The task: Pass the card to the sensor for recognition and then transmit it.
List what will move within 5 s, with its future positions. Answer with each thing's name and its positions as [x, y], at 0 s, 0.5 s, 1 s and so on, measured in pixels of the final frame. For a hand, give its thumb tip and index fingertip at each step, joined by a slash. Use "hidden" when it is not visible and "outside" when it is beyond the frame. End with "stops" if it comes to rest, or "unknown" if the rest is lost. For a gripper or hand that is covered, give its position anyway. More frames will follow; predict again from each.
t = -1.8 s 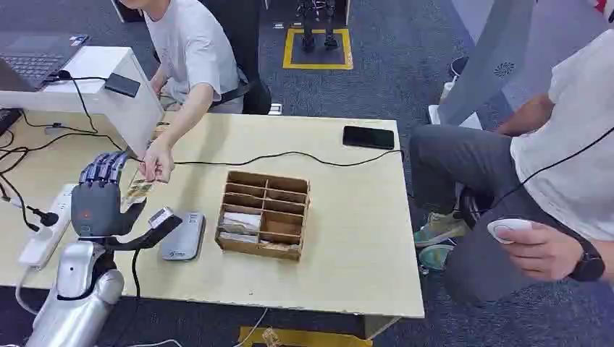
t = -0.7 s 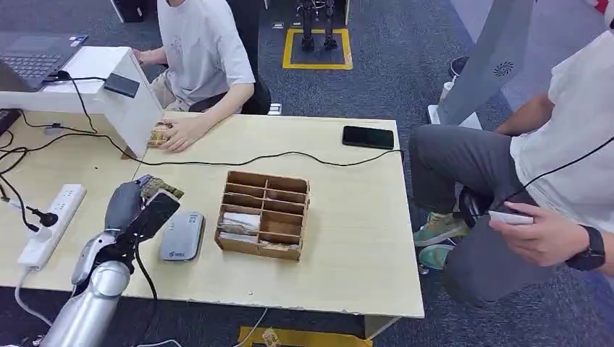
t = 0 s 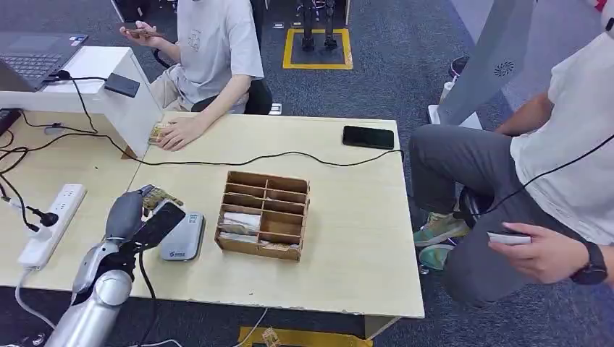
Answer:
yellow-green patterned card: [162, 199] [160, 213] [160, 214] [165, 218] [168, 220] [170, 223] [172, 225] [172, 226] [173, 225] [178, 217] [148, 168]
robot hand: [156, 203]/[153, 188] [156, 217]/[153, 200] [158, 220]/[155, 202] [162, 222]/[160, 205] [164, 225]/[163, 208] [166, 228]/[165, 211] [167, 231]/[167, 214] [168, 232]/[168, 216] [172, 229]/[168, 216] [177, 216]/[161, 208] [148, 168]/[132, 158]
seated person's right-side hand: [166, 123]/[157, 135] [161, 127]/[154, 139] [159, 125]/[153, 139] [159, 125]/[153, 139] [156, 85]/[147, 95] [153, 46]/[141, 51] [152, 24]/[138, 28] [152, 29]/[139, 34] [152, 30]/[138, 34] [155, 29]/[140, 34] [163, 45]/[152, 52]
operator's hand with wristwatch: [503, 224]/[488, 243] [497, 228]/[483, 248] [488, 220]/[474, 240] [478, 218]/[464, 235] [471, 222]/[458, 240] [464, 227]/[452, 244] [458, 231]/[447, 248] [455, 234]/[445, 251] [461, 226]/[448, 242] [508, 199]/[478, 211] [487, 172]/[455, 179]

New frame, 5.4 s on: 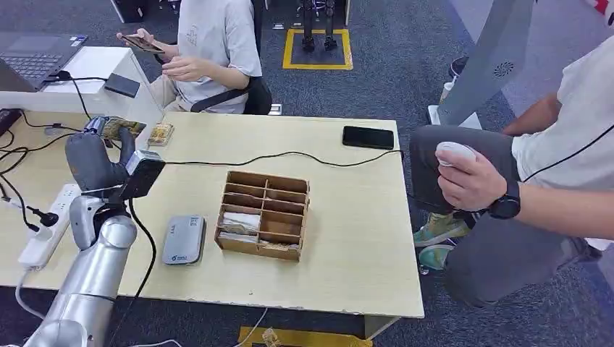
yellow-green patterned card: [123, 128] [141, 118] [156, 116] [168, 120] [159, 133] stops
robot hand: [125, 129]/[108, 119] [144, 119]/[124, 107] [160, 121]/[149, 101] [192, 145]/[149, 92] [222, 220]/[211, 149] [219, 228]/[221, 163] [217, 235]/[232, 177] [215, 243]/[242, 192] [213, 249]/[243, 197] stops
seated person's right-side hand: [170, 58]/[162, 66] [177, 115]/[165, 108] [167, 113]/[158, 107] [174, 111]/[172, 120] [156, 126]/[151, 135] [155, 89]/[147, 98] [153, 53]/[143, 61] [152, 17]/[139, 24] [175, 4]/[167, 6] stops
seated person's left-side hand: [140, 31]/[118, 35] [128, 37]/[113, 39] [126, 36]/[112, 37] [127, 29]/[115, 30] [131, 29]/[118, 32] [134, 26]/[120, 29] [137, 23]/[122, 27] [140, 20]/[125, 25] [139, 34]/[127, 38] stops
operator's hand with wristwatch: [470, 150]/[436, 153] [462, 136]/[429, 140] [462, 137]/[429, 142] [535, 134]/[500, 133] [551, 140]/[531, 139] [541, 144]/[523, 146] [532, 149]/[514, 152] [523, 153]/[505, 159] [520, 155]/[502, 161] [516, 155]/[498, 162] [513, 156]/[495, 163]

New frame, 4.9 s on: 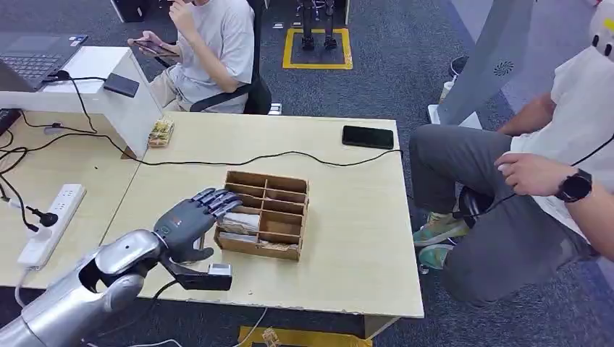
tan patterned card: [238, 229] [238, 229] [238, 229] [238, 229] [238, 229] [238, 229] [233, 236] [227, 242] [226, 245] [224, 249] [216, 250]
robot hand: [212, 251]/[242, 201] [212, 252]/[242, 202] [212, 252]/[242, 204] [213, 253]/[241, 205] [214, 253]/[241, 208] [215, 253]/[240, 211] [215, 244]/[227, 227] [214, 243]/[225, 231] [214, 243]/[223, 234] [210, 245]/[220, 236] [203, 244]/[214, 235]
seated person's right-side hand: [178, 2]/[170, 2] [171, 14]/[166, 18] [167, 21]/[163, 27] [166, 21]/[161, 26] [164, 23]/[159, 30] [162, 25]/[156, 33] [163, 24]/[160, 32] [163, 26]/[159, 34] [164, 30]/[161, 39] [168, 39]/[165, 49] [171, 50]/[167, 58]
seated person's left-side hand: [142, 35]/[129, 41] [141, 28]/[127, 32] [140, 23]/[126, 27] [140, 24]/[126, 27] [140, 24]/[125, 27] [139, 24]/[125, 26] [139, 24]/[125, 26] [140, 25]/[125, 26] [140, 26]/[125, 29] [138, 29]/[123, 34] [137, 32]/[122, 37]
operator's hand with wristwatch: [513, 155]/[495, 163] [511, 158]/[494, 165] [510, 160]/[492, 168] [509, 161]/[491, 169] [510, 163]/[492, 171] [510, 164]/[494, 172] [514, 163]/[497, 170] [521, 160]/[503, 165] [527, 156]/[509, 160] stops

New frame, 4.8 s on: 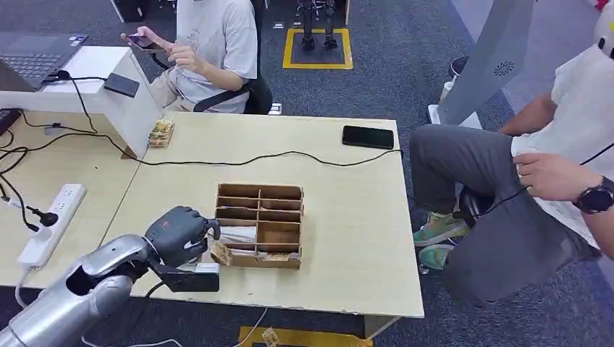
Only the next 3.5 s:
tan patterned card: [220, 252] [209, 247] [203, 243] [192, 226] [177, 202] [174, 194] [176, 189] [164, 143]
robot hand: [205, 245]/[217, 236] [199, 241]/[210, 233] [193, 236]/[204, 229] [181, 220]/[191, 212] [165, 198]/[175, 189] [163, 190]/[171, 182] [166, 188]/[172, 179] [165, 195]/[160, 148]
seated person's right-side hand: [174, 48]/[169, 57] [168, 52]/[165, 61] [176, 80]/[177, 92] [184, 120]/[193, 137] [178, 152]/[192, 172] [173, 174]/[182, 193] [174, 179]/[184, 193] [161, 135]/[166, 151]
seated person's left-side hand: [137, 32]/[122, 36] [137, 32]/[122, 38] [135, 35]/[120, 40] [132, 38]/[120, 43] [130, 39]/[119, 45] [127, 38]/[115, 44] [123, 37]/[112, 42] [124, 30]/[111, 34]
operator's hand with wristwatch: [531, 154]/[513, 159] [531, 156]/[513, 161] [537, 154]/[518, 158] [537, 155]/[515, 162] [526, 166]/[499, 176] [521, 172]/[493, 181] [519, 176]/[490, 185] [518, 232]/[508, 253]

